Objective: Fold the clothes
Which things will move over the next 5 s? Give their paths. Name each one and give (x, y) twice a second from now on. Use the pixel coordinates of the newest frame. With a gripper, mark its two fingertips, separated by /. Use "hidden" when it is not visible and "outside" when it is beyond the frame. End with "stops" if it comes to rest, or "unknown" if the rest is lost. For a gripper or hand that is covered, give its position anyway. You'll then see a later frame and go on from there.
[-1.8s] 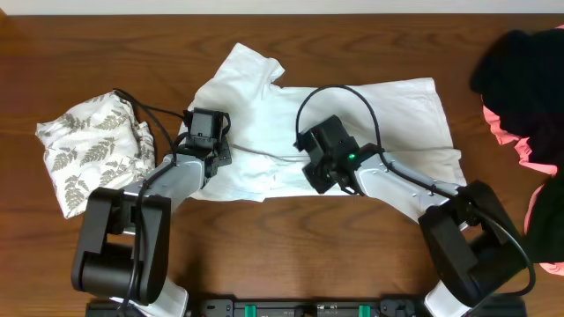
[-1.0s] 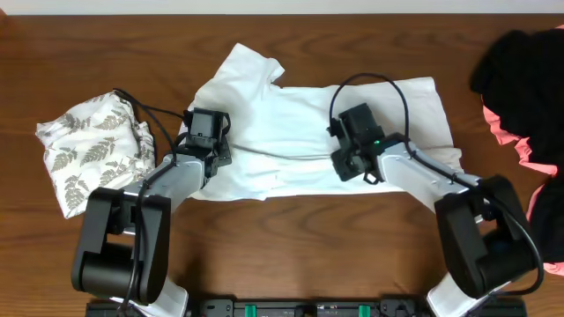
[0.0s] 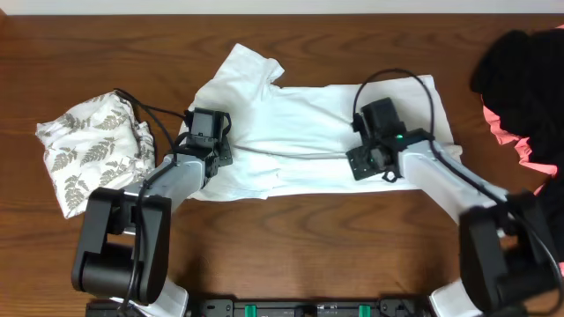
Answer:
white t-shirt: (310, 133) (306, 137) (301, 142) (304, 147) (308, 152) (311, 155) stops
robot's left gripper: (207, 152)/(212, 151) (197, 161)/(219, 157) (196, 151)/(220, 146) (210, 167)/(229, 163) (212, 176)/(231, 172) (213, 178)/(229, 175) (206, 151)/(228, 149) (194, 87)/(224, 82) (211, 74)/(237, 72) (214, 79)/(239, 79) (226, 89)/(228, 89)
robot's right gripper: (356, 162)/(383, 153) (400, 159)/(426, 157) (412, 158)/(430, 158) (408, 168)/(418, 168) (411, 202)/(425, 202) (416, 207)/(430, 209) (415, 170)/(443, 174) (417, 103)/(454, 103) (418, 101)/(452, 103) (420, 104)/(453, 105) (421, 105)/(451, 107)

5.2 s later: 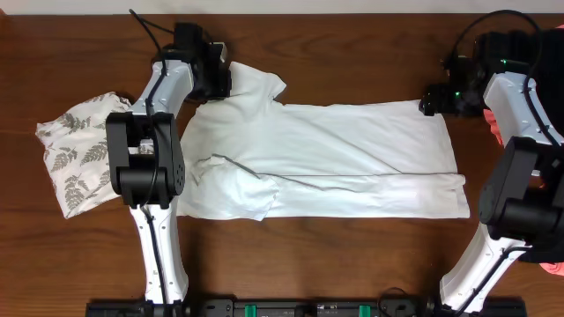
white t-shirt: (312, 156) (312, 156) (313, 157) (314, 158) (314, 158) (317, 158) (323, 159) (319, 165) (323, 171) (324, 173) (326, 174)
robot's left gripper: (226, 91)/(227, 91) (219, 70)/(220, 70) (219, 81)/(220, 81) (219, 83)/(220, 83) (219, 83)/(220, 83) (219, 92)/(220, 92) (215, 95)/(215, 95) (213, 108)/(214, 108) (211, 124)/(211, 123) (210, 135)/(225, 133) (223, 152)/(238, 151)
robot's right gripper: (420, 107)/(451, 108) (420, 109)/(450, 111) (419, 109)/(450, 111) (413, 101)/(443, 102) (415, 104)/(432, 104) (423, 108)/(423, 108) (439, 104)/(439, 104) (437, 134)/(437, 134) (452, 144)/(452, 144) stops

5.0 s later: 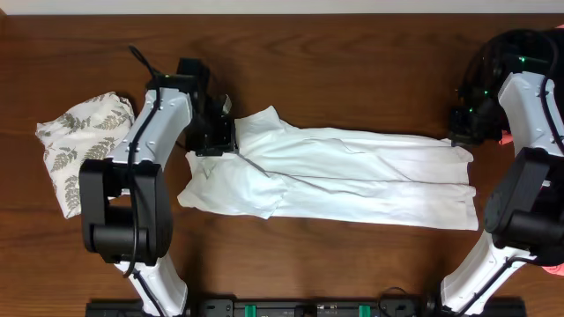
white t-shirt: (326, 174) (326, 174) (326, 174) (327, 175) (328, 177) (331, 180) (332, 184) stops
robot's left gripper: (223, 152)/(238, 151) (219, 146)/(233, 144) (218, 149)/(233, 146) (226, 152)/(227, 152) (221, 142)/(221, 141) (215, 149)/(216, 148) (208, 150)/(209, 150) (211, 163)/(212, 163) (211, 169)/(212, 169) stops
robot's right gripper: (454, 143)/(454, 143) (454, 143)/(454, 143) (454, 143)/(454, 143) (454, 143)/(454, 143) (454, 147)/(454, 147) (465, 148)/(465, 148) (462, 157)/(462, 157) (460, 173)/(462, 174) (465, 180)/(473, 182) (453, 179)/(463, 181) (452, 178)/(466, 181)

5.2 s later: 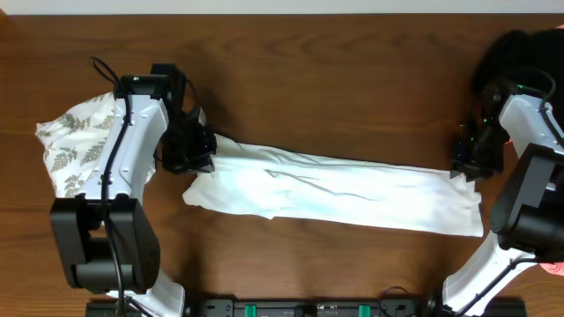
white t-shirt: (330, 188) (330, 188) (335, 183) (340, 178) (345, 175) (347, 173) (344, 176) (334, 184) stops
robot's left gripper: (211, 169)/(212, 169) (211, 169)/(212, 169) (212, 156)/(213, 156) (213, 149)/(214, 148) (213, 151)/(214, 151) (213, 151)/(214, 151) (213, 151)/(214, 151) (213, 152)/(214, 152) (212, 166)/(213, 165) (203, 179)/(219, 173) (205, 162)/(220, 157)
robot's right gripper: (453, 176)/(466, 180) (456, 184)/(456, 184) (466, 145)/(466, 145) (467, 130)/(467, 130) (464, 126)/(464, 126) (460, 122)/(460, 122) (475, 130)/(475, 130) (464, 163)/(464, 163) (466, 182)/(466, 182) (462, 189)/(467, 190) (475, 201)/(482, 204)

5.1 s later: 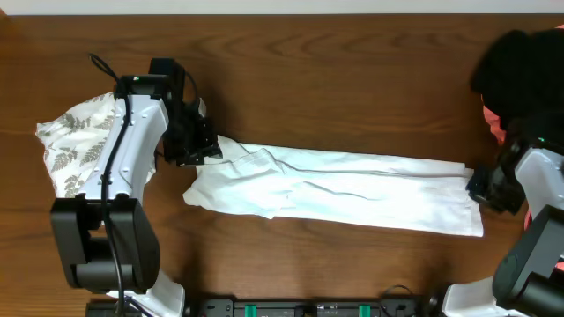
robot's left gripper: (205, 161)/(221, 155) (211, 155)/(226, 151) (221, 155)/(237, 152) (221, 155)/(237, 152) (220, 156)/(237, 152) stops
robot's right gripper: (479, 201)/(486, 205) (455, 153)/(458, 154) (439, 177)/(441, 178) (454, 189)/(459, 191) (452, 197)/(461, 201) (451, 193)/(468, 201) (468, 171)/(501, 187) (450, 195)/(479, 213) (450, 193)/(479, 211) (452, 188)/(481, 205) (448, 185)/(462, 195)

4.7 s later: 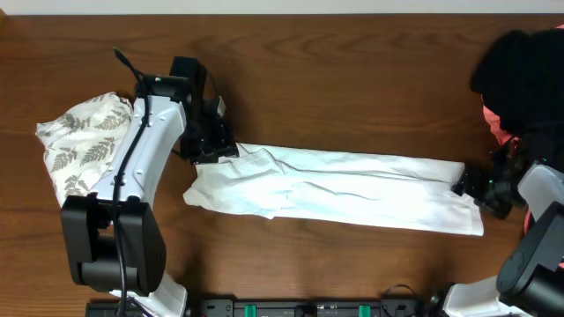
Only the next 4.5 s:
white t-shirt: (331, 186) (322, 184) (327, 181) (361, 175) (384, 175) (363, 176) (346, 176) stops
robot's right gripper: (453, 188)/(478, 203) (446, 188)/(453, 193) (446, 186)/(447, 186) (501, 161)/(501, 161) (508, 158)/(508, 158) (453, 152)/(453, 152) (417, 147)/(417, 147) (395, 147)/(396, 147) (366, 144)/(399, 145) (379, 136)/(412, 136)

